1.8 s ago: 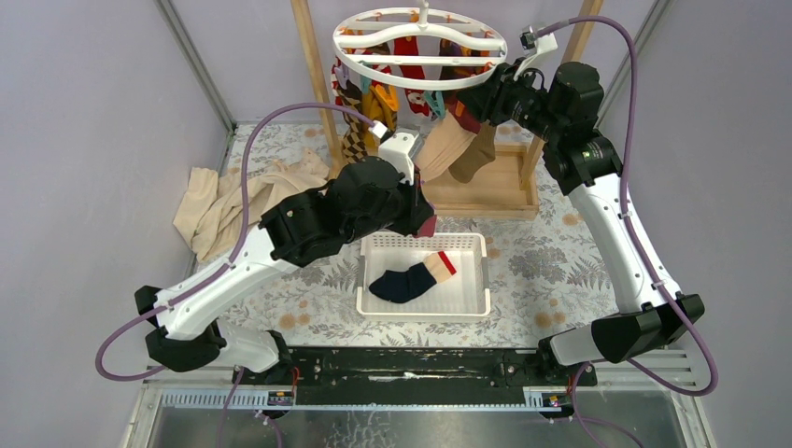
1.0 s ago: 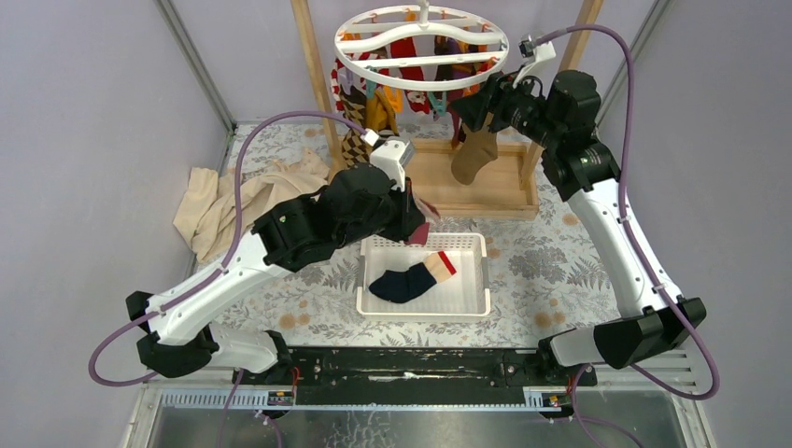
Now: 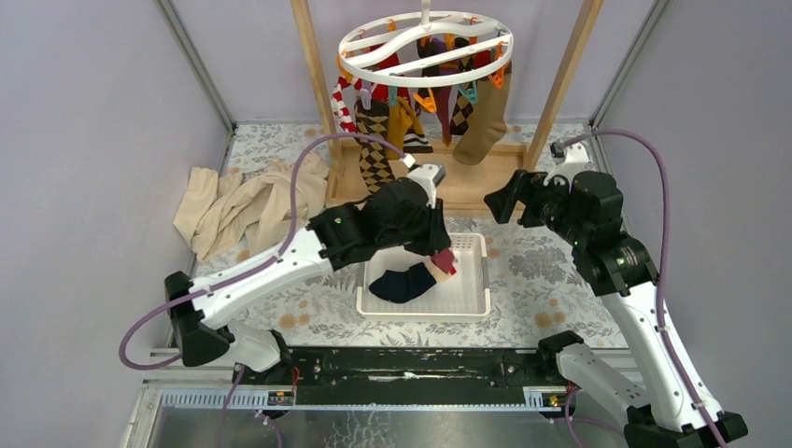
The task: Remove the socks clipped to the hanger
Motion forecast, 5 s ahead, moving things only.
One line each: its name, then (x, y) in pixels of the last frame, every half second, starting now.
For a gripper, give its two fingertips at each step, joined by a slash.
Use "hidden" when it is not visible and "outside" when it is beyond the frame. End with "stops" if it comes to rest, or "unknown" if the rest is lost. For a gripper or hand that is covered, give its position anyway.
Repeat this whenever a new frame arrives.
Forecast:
beige sock with maroon toe and cuff: (443, 262) (441, 275) stops
robot's left gripper: (444, 239)/(449, 241) (420, 263)/(454, 269) (409, 272)/(440, 279) (395, 277)/(423, 289) (393, 270)/(422, 282) (396, 249)/(429, 260) (406, 249)/(442, 257) (386, 249)/(420, 253) (389, 246)/(422, 250) stops
robot's right gripper: (486, 197)/(518, 195) (482, 232)/(511, 233) (473, 254)/(500, 255) (462, 239)/(488, 246) (465, 217)/(491, 223) (466, 187)/(493, 193) (495, 177)/(523, 189) (486, 175)/(510, 186) (482, 145)/(501, 155) (474, 126)/(486, 134) (474, 128)/(475, 129)

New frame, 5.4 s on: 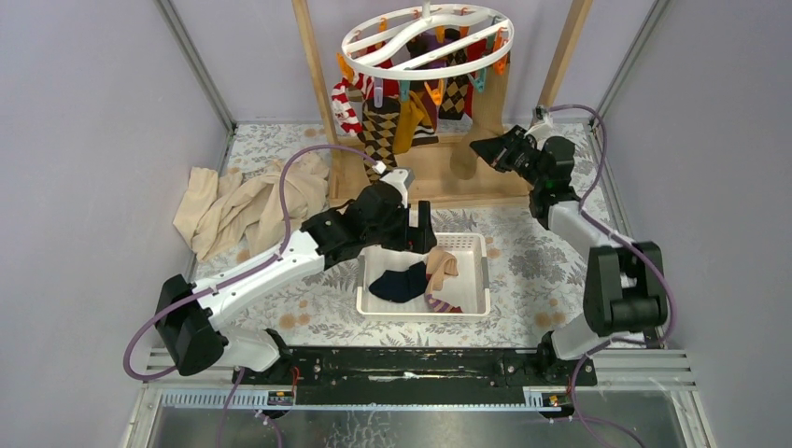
plain brown sock: (480, 126) (477, 142) (468, 154) (453, 156) (443, 156) (436, 154) (422, 145) stops
plain red sock: (474, 71) (484, 76) (490, 96) (485, 121) (478, 122) (479, 119) (480, 118) (473, 129) stops
robot's left gripper: (402, 236)/(434, 240) (418, 223)/(449, 228) (422, 213)/(450, 220) (418, 208)/(447, 217) (429, 206)/(438, 209) (426, 190)/(426, 190) (403, 171)/(404, 171) (395, 168)/(397, 167) stops
robot's right gripper: (473, 144)/(473, 144) (473, 163)/(473, 163) (454, 188)/(454, 188) (437, 189)/(437, 189) (429, 195)/(429, 195) (424, 185)/(435, 181) (465, 146)/(478, 142) (466, 112)/(476, 105) (466, 92)/(477, 81) (464, 87)/(475, 77) (455, 88)/(466, 77)

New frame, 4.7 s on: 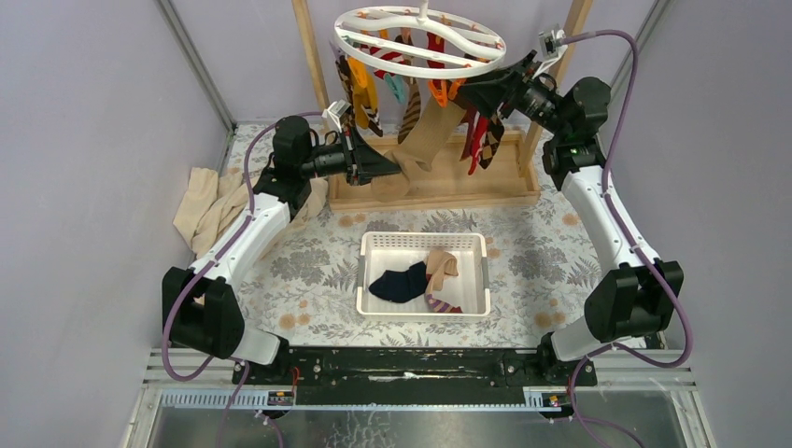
plain brown sock: (421, 141) (421, 140) (421, 139) (371, 218) (391, 195) (398, 242) (399, 259) (400, 266) stops
plain red sock: (476, 129) (476, 129) (489, 121) (480, 126) (497, 103) (489, 105) (491, 99) (493, 94) stops
robot's left gripper: (398, 167)/(398, 166) (398, 168)/(398, 166) (397, 169)/(397, 167) (396, 174)/(396, 173) (399, 182)/(399, 181) (403, 212)/(404, 211) (386, 252)/(397, 246) (376, 246)/(400, 238) stops
robot's right gripper: (459, 87)/(470, 77) (453, 85)/(464, 76) (453, 80)/(460, 75) (454, 79)/(460, 74) (455, 120)/(473, 114) (472, 170)/(495, 168) (474, 196)/(496, 197) (472, 201)/(494, 202) (472, 204)/(493, 205) stops

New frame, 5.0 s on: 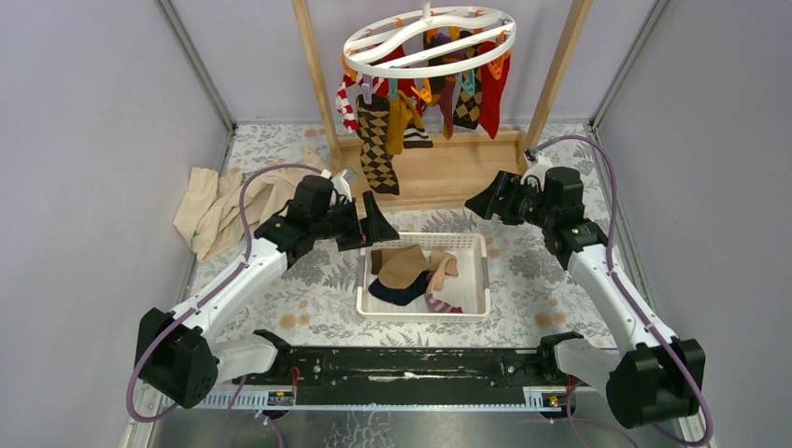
plain red sock: (493, 90) (492, 90) (492, 90) (491, 90) (491, 90) (491, 89) (493, 88) (502, 90) (516, 97) (536, 114) (530, 136)
robot's left gripper: (375, 243)/(399, 235) (374, 240)/(399, 234) (375, 239)/(400, 234) (377, 235)/(401, 230) (376, 231)/(400, 227) (375, 229)/(399, 226) (376, 230)/(400, 227) (376, 231)/(400, 227) (377, 231)/(401, 229) (383, 238)/(406, 235) (391, 243)/(414, 241)
robot's right gripper: (467, 203)/(488, 206) (464, 171)/(486, 176) (461, 164)/(484, 170) (462, 161)/(484, 167) (467, 147)/(489, 154) (480, 124)/(499, 130) (483, 107)/(502, 110) (492, 107)/(492, 107) (513, 109)/(513, 109) (539, 135)/(539, 135) (544, 148)/(544, 148)

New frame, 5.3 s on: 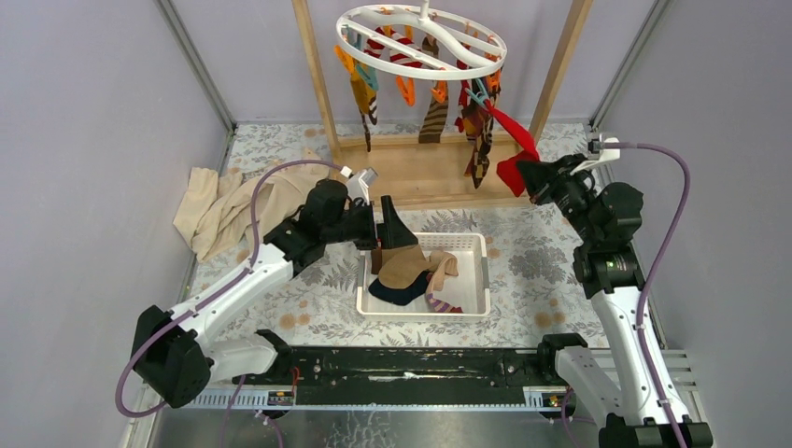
plain red sock: (516, 150) (489, 154) (463, 158) (439, 162) (450, 159) (451, 155) (439, 152) (435, 152) (431, 152) (428, 147) (428, 144)
robot's left gripper: (395, 242)/(418, 240) (396, 232)/(418, 231) (394, 230)/(416, 229) (394, 230)/(416, 229) (392, 203)/(416, 199) (389, 178)/(414, 172) (402, 206)/(423, 204) (416, 197)/(427, 201) (425, 201)/(425, 201) (424, 195)/(424, 195) (426, 185)/(427, 185)
robot's right gripper: (519, 161)/(519, 161) (448, 186)/(448, 186) (423, 196)/(423, 196) (429, 199)/(429, 199) (447, 195)/(447, 195) (445, 185)/(445, 185) (428, 176)/(428, 176) (422, 175)/(422, 175) (421, 178)/(421, 178) (431, 168)/(441, 165) (446, 115)/(465, 107)

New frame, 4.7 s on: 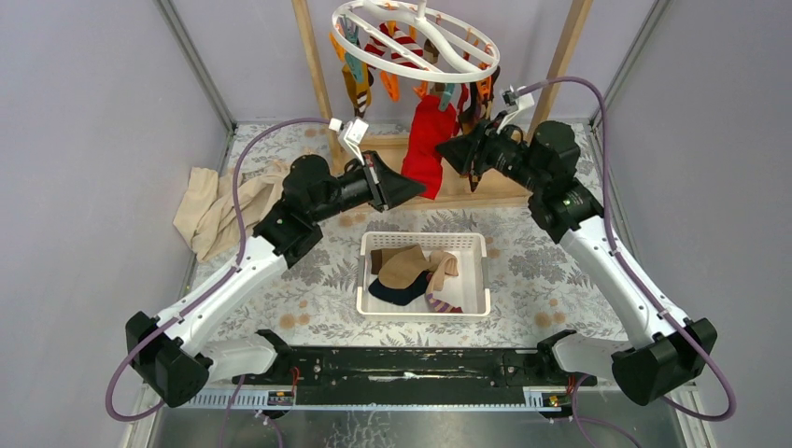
plain red sock: (427, 145) (428, 144) (427, 143) (427, 142) (427, 143) (422, 165) (420, 208) (437, 253) (459, 273) (458, 285) (457, 285)
robot's left gripper: (426, 186)/(426, 186) (421, 182)/(421, 181) (419, 174)/(419, 173) (418, 173)/(419, 173) (418, 173)/(418, 173) (418, 173)/(418, 173) (422, 195)/(423, 195) (448, 245)/(448, 245) (453, 288)/(457, 287) (444, 284)/(466, 282) (430, 262)/(455, 266)
robot's right gripper: (437, 145)/(451, 139) (456, 100)/(474, 93) (448, 95)/(462, 86) (447, 95)/(460, 84) (446, 91)/(456, 83) (448, 88)/(454, 83) (448, 135)/(468, 126) (466, 165)/(491, 163) (468, 180)/(494, 178) (467, 182)/(493, 181) (488, 152)/(513, 158)

